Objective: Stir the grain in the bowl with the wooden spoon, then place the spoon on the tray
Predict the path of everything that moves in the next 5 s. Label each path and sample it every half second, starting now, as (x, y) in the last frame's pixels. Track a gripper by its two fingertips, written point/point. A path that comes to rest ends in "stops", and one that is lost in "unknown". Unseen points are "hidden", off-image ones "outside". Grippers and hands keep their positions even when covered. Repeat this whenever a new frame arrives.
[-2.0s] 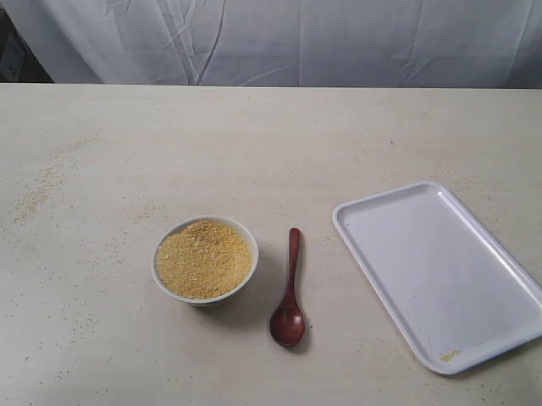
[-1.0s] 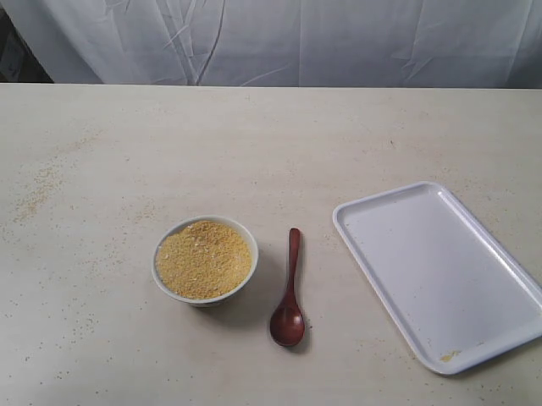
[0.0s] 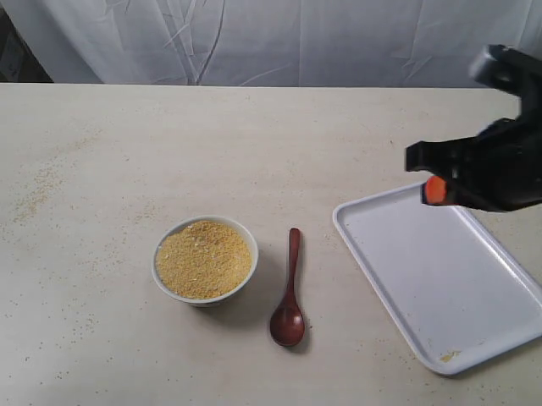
dark red wooden spoon: (289, 289) (289, 289) (289, 289) (306, 230) (232, 233) (229, 233) (229, 233) (229, 233) (222, 205) (215, 177) (210, 165)
robot's right gripper: (423, 192)/(423, 192) (313, 249)/(320, 249) (269, 275)/(305, 277) (302, 220)/(309, 221) (239, 205)/(250, 212) (225, 175)/(278, 191) (256, 196)/(257, 196) (262, 172)/(283, 190) (227, 178)/(248, 196) (222, 169)/(226, 173) (165, 134)/(169, 133)

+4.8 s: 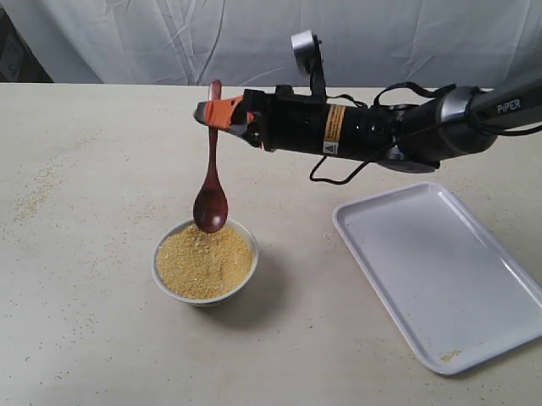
dark red wooden spoon: (211, 161) (209, 172) (207, 183) (206, 186) (196, 171) (183, 199) (187, 211) (200, 198) (203, 199) (205, 190) (224, 148)
white bowl of yellow grain: (205, 261) (208, 257) (210, 254) (212, 251) (212, 251) (212, 251) (214, 249) stops
robot's right gripper: (199, 114)/(202, 116) (132, 183)/(137, 180) (134, 148)/(139, 144) (152, 171)/(157, 167) (161, 160)/(166, 157) (124, 168)/(130, 165) (143, 159)/(148, 155) (155, 185)/(160, 181) (159, 148)/(164, 144) (146, 144)/(152, 141) (165, 126)/(171, 122)

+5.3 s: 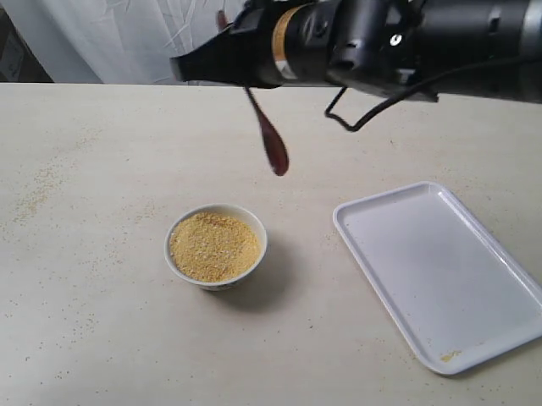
dark red wooden spoon: (253, 96) (354, 180) (414, 239) (412, 262) (411, 271) stops
robot's right gripper: (225, 53)/(233, 51) (334, 161)/(340, 160) (378, 223)/(384, 223) (404, 186)/(430, 186) (532, 155)/(533, 154) outside outside outside outside outside outside

